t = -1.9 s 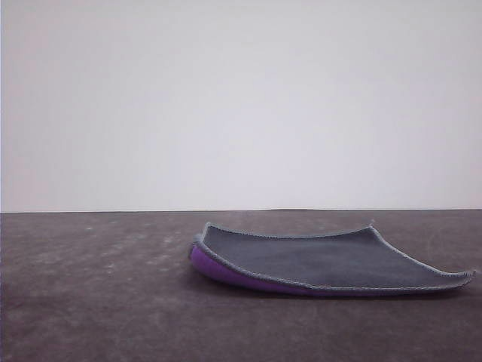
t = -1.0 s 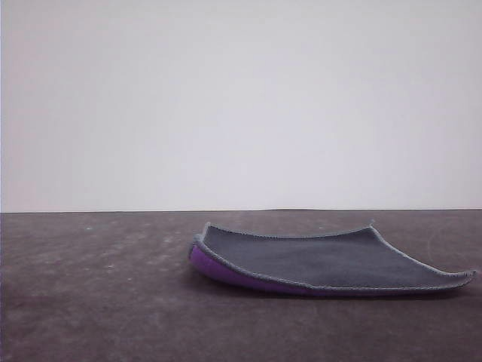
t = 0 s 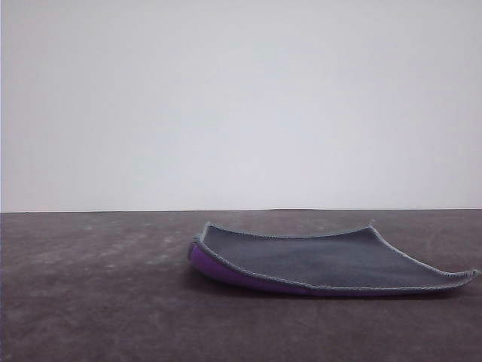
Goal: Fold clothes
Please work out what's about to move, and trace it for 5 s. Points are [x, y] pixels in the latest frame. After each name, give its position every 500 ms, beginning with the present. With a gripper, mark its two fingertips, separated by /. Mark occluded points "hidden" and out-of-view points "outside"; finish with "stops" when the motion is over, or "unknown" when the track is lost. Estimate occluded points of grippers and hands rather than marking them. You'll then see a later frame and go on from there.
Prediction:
purple and gray cloth: [316, 263] [316, 263] [316, 263] [316, 263] [316, 263] [316, 263] [316, 263] [316, 263] [316, 263] [319, 257] [321, 251]
robot's left gripper: outside [31, 70]/[31, 70] [60, 160]/[72, 152] [78, 165]/[97, 152] [155, 165]/[171, 152] [185, 223]/[201, 213] [202, 238]/[218, 228] [214, 234]/[229, 224] [221, 229]/[222, 228] [235, 218]/[236, 218] [231, 233]/[232, 232]
robot's right gripper: outside [465, 84]/[466, 84] [433, 154]/[441, 157] [422, 154]/[459, 169] [386, 179]/[417, 197] [361, 210]/[388, 225] [349, 222]/[374, 240] [341, 221]/[364, 240] [354, 232]/[354, 232] [356, 225]/[357, 226] [369, 205]/[370, 206]

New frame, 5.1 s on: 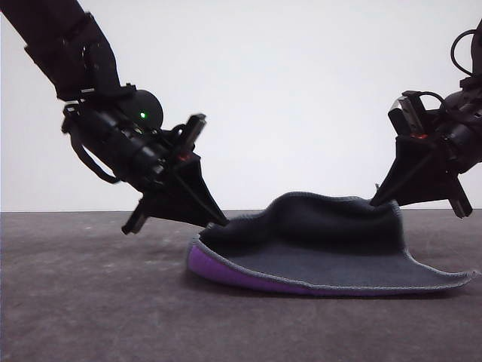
purple and gray cloth: [321, 250] [325, 251] [319, 258] [318, 268] [318, 269] [318, 269] [318, 269] [318, 269] [319, 269] [284, 260] [260, 250]
robot's left gripper: [227, 231]/[228, 230] [206, 231]/[207, 230] [196, 245]/[211, 223] [193, 245]/[215, 208] [178, 163]/[197, 132] [86, 68]/[111, 51] [47, 78]/[75, 66] [47, 78]/[76, 66] [48, 78]/[77, 65] [52, 76]/[80, 63] [53, 75]/[81, 63]
robot's right gripper: [372, 205]/[372, 206] [397, 205]/[398, 206] [399, 192]/[410, 214] [398, 185]/[414, 218] [409, 121]/[424, 150] [480, 32]/outside [464, 171]/outside [420, 246]/[451, 273] [412, 273]/[413, 273] [330, 231]/[330, 231] [247, 204]/[247, 205]

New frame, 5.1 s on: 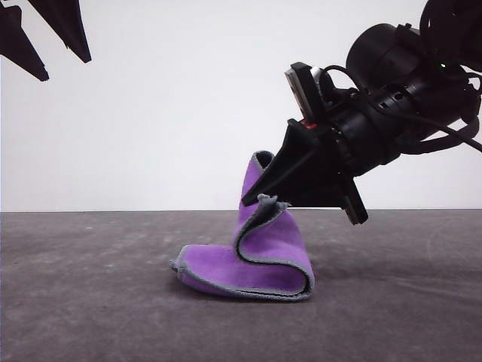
purple and gray cloth: [256, 248] [249, 256] [246, 260] stops
robot's left gripper: [53, 75]/[81, 63] [53, 75]/[81, 63] [52, 76]/[80, 63] [35, 79]/[64, 68] [34, 78]/[54, 70] [44, 74]/[44, 74] [46, 57]/[46, 57] outside outside outside outside
robot's right gripper: [240, 203]/[240, 203] [216, 191]/[227, 210] [210, 185]/[223, 207] [311, 126]/[325, 139] [465, 93]/[471, 93] [468, 93]/[469, 93] [463, 87]/[464, 87] stops

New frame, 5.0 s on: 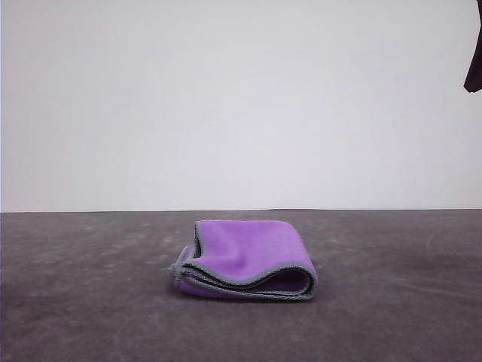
robot's right gripper: [463, 87]/[464, 87] outside outside outside outside stops

